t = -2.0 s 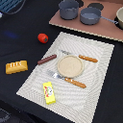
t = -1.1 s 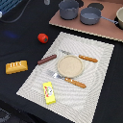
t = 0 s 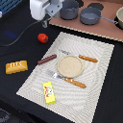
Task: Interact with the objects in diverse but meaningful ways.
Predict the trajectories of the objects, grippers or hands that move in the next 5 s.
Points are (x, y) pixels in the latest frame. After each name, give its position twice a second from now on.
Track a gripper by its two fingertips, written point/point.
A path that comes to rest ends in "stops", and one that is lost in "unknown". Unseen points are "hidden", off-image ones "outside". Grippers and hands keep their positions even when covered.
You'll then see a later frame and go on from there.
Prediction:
red toy tomato: (43, 38) (43, 38) (43, 38) (43, 38) (43, 38) (43, 38) (43, 38) (44, 38) (52, 35) (60, 34) (67, 38)
gripper: (45, 21)/(54, 12) (41, 29)/(51, 21) (41, 34)/(51, 26) (41, 39)/(50, 31) (39, 43)/(48, 35) (38, 44)/(47, 36) (38, 43)/(46, 37) (40, 42)/(45, 37) (48, 36)/(54, 31) (56, 35)/(61, 30) (64, 41)/(69, 36)

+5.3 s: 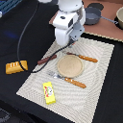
red toy tomato: (72, 41) (75, 43) (78, 44) stops
gripper: (69, 43)/(73, 38) (74, 46)/(78, 40) (75, 45)/(81, 39) (77, 37)/(84, 27) (66, 33)/(76, 24) (60, 37)/(66, 26) (60, 41)/(58, 28) (55, 45)/(50, 33) (51, 49)/(44, 37) (48, 57)/(42, 45) (47, 61)/(40, 49)

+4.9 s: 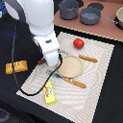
brown toy sausage: (47, 60) (47, 60) (48, 60) (54, 52) (64, 41) (75, 36) (83, 37) (91, 40) (94, 45) (94, 49) (94, 51)
gripper: (47, 60)/(40, 48) (47, 63)/(41, 51) (47, 62)/(43, 57) (51, 54)/(49, 52) (63, 39)/(61, 38) (74, 33)/(71, 32) (84, 34)/(81, 32) (91, 38)/(88, 37) (94, 43)/(91, 42) (92, 49)/(89, 48) (97, 47)/(92, 44)

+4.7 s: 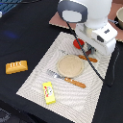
gripper: (91, 50)/(89, 48) (103, 44)/(94, 37) (104, 40)/(90, 30) (93, 44)/(80, 33) (81, 49)/(70, 36) (68, 59)/(61, 44) (54, 70)/(56, 52) (43, 80)/(54, 62) (38, 85)/(52, 69) (36, 91)/(54, 78) (37, 89)/(58, 84)

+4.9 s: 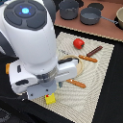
small yellow carton: (49, 93) (49, 93) (48, 93) (47, 91) (51, 82) (56, 66) (54, 54) (52, 51) (52, 53) (50, 55) (50, 57)
gripper: (37, 89)/(57, 83) (37, 91)/(57, 87) (36, 93)/(55, 90) (40, 93)/(49, 91) (45, 84)/(53, 82) (52, 65)/(59, 63) (49, 54)/(56, 52) (46, 49)/(53, 47) (47, 52)/(53, 50) (46, 54)/(52, 52) (45, 56)/(51, 54)

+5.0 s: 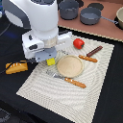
gripper: (45, 56)/(51, 54) (43, 56)/(52, 53) (38, 54)/(53, 50) (31, 51)/(47, 46) (32, 52)/(43, 42) (31, 53)/(39, 41) (20, 56)/(30, 44) (18, 60)/(22, 46) (17, 64)/(17, 50) (14, 70)/(16, 56) (15, 72)/(15, 58)

